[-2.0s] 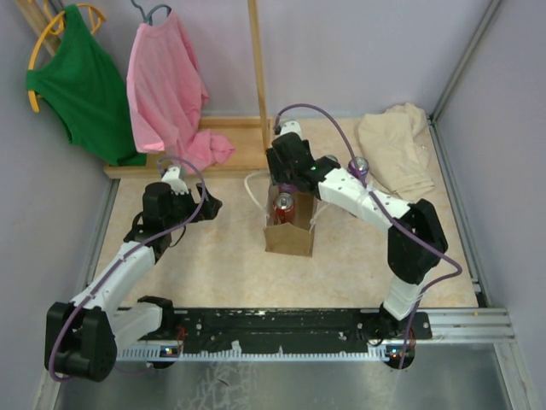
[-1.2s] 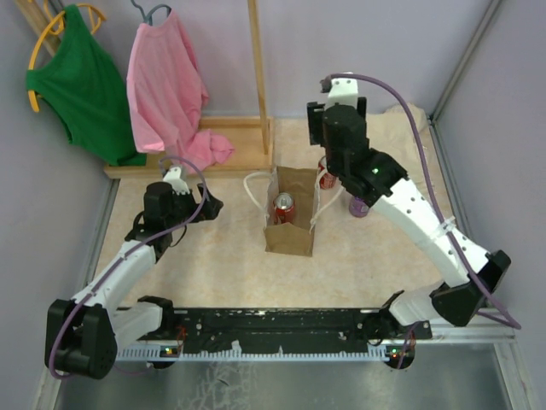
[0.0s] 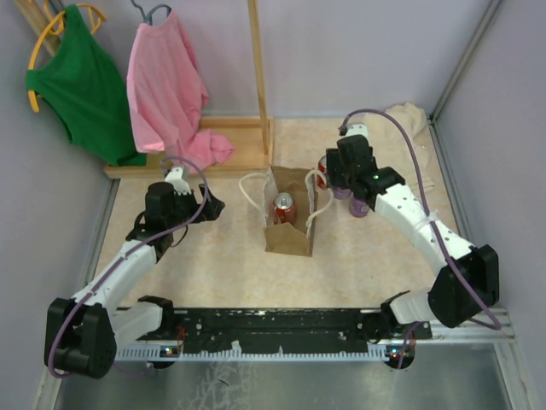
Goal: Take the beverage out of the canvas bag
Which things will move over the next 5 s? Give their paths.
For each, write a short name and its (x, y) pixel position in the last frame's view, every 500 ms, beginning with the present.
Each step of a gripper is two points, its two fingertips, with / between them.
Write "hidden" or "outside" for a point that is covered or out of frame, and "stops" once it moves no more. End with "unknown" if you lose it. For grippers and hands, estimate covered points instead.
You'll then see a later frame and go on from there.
purple soda can: (343, 183) (335, 192) (333, 199) (332, 200) (333, 199) (333, 199) hidden hidden (333, 199) stops
robot's right gripper: (332, 176)/(354, 175) (323, 186)/(343, 184) (323, 196)/(343, 194) (320, 193)/(342, 192) (326, 161)/(352, 161) (298, 146)/(327, 140) (276, 186)/(302, 175) (269, 204)/(296, 191) (272, 216)/(298, 203) (274, 212)/(292, 203) (267, 216)/(284, 205)

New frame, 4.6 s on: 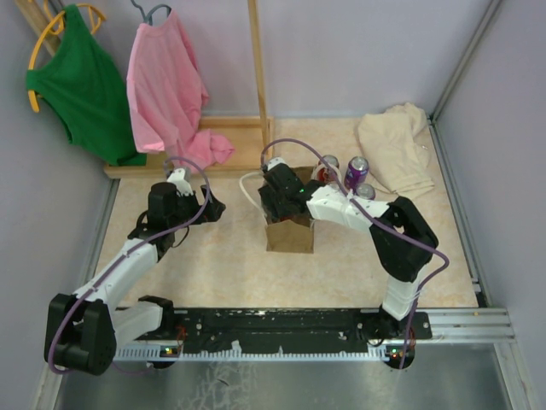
red soda can: (282, 209) (274, 212) (262, 213) (259, 198) hidden hidden hidden (348, 227) stops
brown canvas bag: (290, 210) (279, 212) (266, 213) stops
robot's right gripper: (274, 212)/(291, 203) (262, 216)/(278, 205) (250, 217)/(266, 205) (246, 200)/(263, 188) (253, 163)/(273, 151) (338, 126)/(366, 123) (353, 205)/(377, 202) (340, 227)/(361, 224) (338, 227)/(359, 227) (334, 227)/(364, 227) (353, 193)/(386, 197)

